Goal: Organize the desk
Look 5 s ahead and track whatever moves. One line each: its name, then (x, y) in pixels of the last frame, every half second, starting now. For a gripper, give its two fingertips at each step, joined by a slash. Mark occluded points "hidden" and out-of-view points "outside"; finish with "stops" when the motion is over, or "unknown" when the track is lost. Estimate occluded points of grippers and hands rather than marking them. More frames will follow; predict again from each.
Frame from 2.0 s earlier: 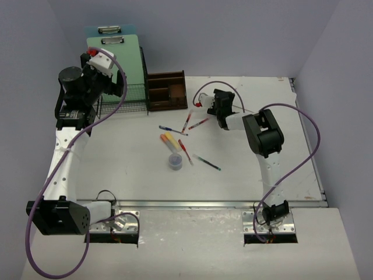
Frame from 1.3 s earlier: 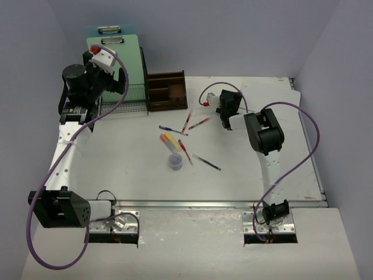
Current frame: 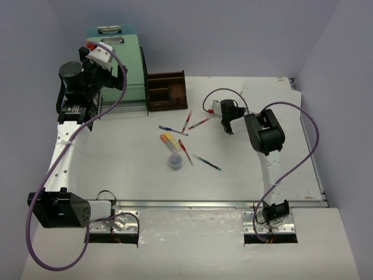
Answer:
white clipboard: (270, 104) (272, 114) (270, 123) (257, 125) (248, 127) (250, 130) (244, 124) (212, 81) (151, 58) (119, 84) (115, 94)
robot's left gripper: (102, 57)/(124, 69) (109, 64)/(130, 78) (134, 93)/(147, 110) (173, 115)/(177, 133) (202, 101)/(203, 119) (217, 114)/(216, 125) (220, 120)/(220, 121) (197, 80)/(197, 81) (121, 62)/(122, 63) (113, 86)/(113, 87) (110, 88)/(110, 89)
robot's right gripper: (245, 109)/(245, 109) (250, 111)/(250, 111) (244, 111)/(244, 111) (241, 108)/(241, 108) (240, 117)/(240, 117) (241, 121)/(241, 121) (242, 121)/(243, 119) (241, 123)/(256, 98) (237, 125)/(254, 103) (234, 130)/(250, 110) (234, 131)/(250, 111)

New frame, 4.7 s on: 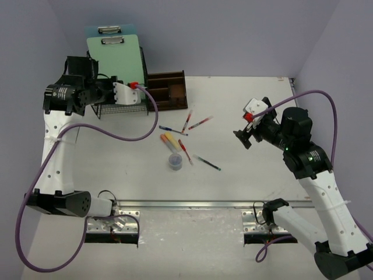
white clipboard: (114, 94) (115, 94) (118, 93) (118, 90) (118, 77) (118, 75) (117, 75) stops
robot's left gripper: (113, 88)/(113, 89) (105, 87)/(105, 88) (108, 85)/(108, 86) (106, 69)/(114, 87) (93, 37)/(109, 53) (104, 40)/(120, 54) (76, 19)/(106, 36) (109, 97)/(130, 106) (114, 108)/(134, 116) stops
robot's right gripper: (234, 131)/(250, 111) (233, 131)/(249, 111) (231, 130)/(246, 111) (229, 131)/(244, 112) (228, 131)/(242, 113) (228, 132)/(242, 114) (225, 136)/(237, 121) (199, 158)/(207, 142) (183, 173)/(189, 157) (174, 171)/(179, 155) (172, 168)/(176, 157)

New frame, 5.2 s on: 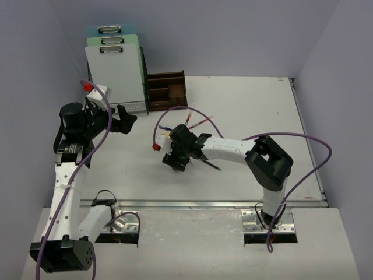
small clear plastic tub: (175, 163) (180, 106) hidden hidden hidden hidden hidden (177, 85) stops
robot's left gripper: (115, 109)/(135, 117) (116, 109)/(135, 117) (117, 111)/(136, 118) (117, 112)/(136, 119) (118, 114)/(137, 121) (118, 114)/(137, 121) (118, 113)/(137, 122) (133, 121)/(148, 128) (136, 121)/(151, 128) (138, 122)/(153, 130) (139, 124)/(154, 131)
robot's right gripper: (174, 168)/(177, 157) (176, 109)/(181, 98) (175, 100)/(181, 90) (171, 92)/(177, 83) (174, 91)/(180, 82) (172, 89)/(181, 75) (177, 90)/(187, 74) (206, 120)/(211, 112) (219, 157)/(221, 154) (210, 168)/(212, 164) (209, 165)/(209, 165)

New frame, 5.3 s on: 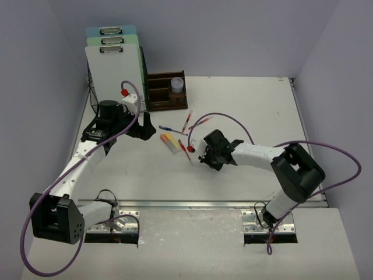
green pen: (207, 162) (210, 160) (211, 159) (198, 137) (189, 127) (187, 127) (186, 126) hidden hidden hidden hidden
robot's left gripper: (140, 124)/(155, 131) (141, 123)/(156, 131) (140, 123)/(156, 131) (150, 127)/(163, 133) (170, 119)/(179, 122) (178, 112)/(180, 112) (179, 110)/(180, 110) (157, 66)/(158, 66) (158, 68)/(159, 69) (156, 62)/(157, 62) (152, 67)/(158, 69)
robot's right gripper: (210, 167)/(211, 166) (211, 165)/(216, 152) (216, 162)/(216, 161) (208, 151)/(208, 151) (194, 136)/(194, 136) (192, 135)/(192, 135) (188, 138)/(194, 131) (203, 133)/(217, 122) (215, 130)/(230, 120) (216, 132)/(230, 122) (215, 135)/(225, 128)

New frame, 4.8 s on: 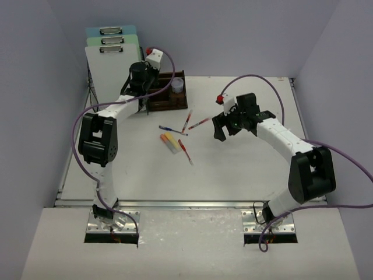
red pen: (186, 152) (186, 152) (186, 152) (186, 152) (186, 150) (196, 122) (186, 123) (183, 122) (171, 100) (155, 74) (156, 80)
orange highlighter: (168, 143) (168, 143) (168, 143) (168, 144) (155, 145) (140, 140) (136, 139) stops
yellow highlighter: (173, 141) (173, 141) (173, 141) (173, 142) (165, 146) (161, 148) stops
robot's left gripper: (155, 68)/(156, 68) (151, 68)/(162, 73) (134, 55)/(152, 62) (137, 75)/(153, 81) (138, 77)/(155, 83) (158, 112)/(168, 115) (170, 111)/(176, 111) (178, 109)/(178, 109) (166, 71)/(167, 71) (157, 62)/(157, 63) (157, 62)/(158, 63)
robot's right gripper: (215, 136)/(228, 127) (207, 136)/(212, 132) (189, 152)/(193, 148) (186, 157)/(191, 153) (189, 156)/(189, 156) (198, 126)/(198, 126) (188, 128)/(188, 128) (185, 131)/(185, 131) (190, 129)/(204, 122) (201, 130)/(216, 123) (202, 130)/(217, 122)

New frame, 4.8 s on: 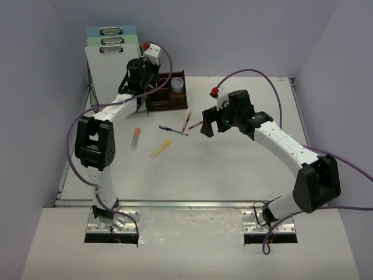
red pen: (156, 79) (156, 81) hidden (156, 86) (156, 86) (156, 86) (156, 86) (156, 86) hidden hidden hidden
orange pen: (187, 121) (187, 121) (187, 121) (187, 121) (187, 121) (187, 121) (187, 120) (183, 105) (174, 83) (164, 83) (159, 79)
robot's left gripper: (158, 62)/(158, 62) (155, 64)/(158, 65) (151, 73)/(158, 75) (177, 95)/(181, 98) (191, 105)/(195, 107) (188, 111)/(192, 113) (193, 114)/(193, 115) (193, 99)/(194, 100) (162, 69)/(163, 69) (159, 73)/(160, 73) (160, 67)/(161, 67)
robot's right gripper: (202, 130)/(217, 122) (203, 130)/(215, 120) (205, 126)/(218, 116) (212, 128)/(226, 121) (225, 134)/(241, 128) (225, 135)/(240, 131) (225, 136)/(239, 131) (226, 136)/(239, 131) (226, 130)/(240, 125) (227, 131)/(241, 126) (228, 133)/(242, 129)

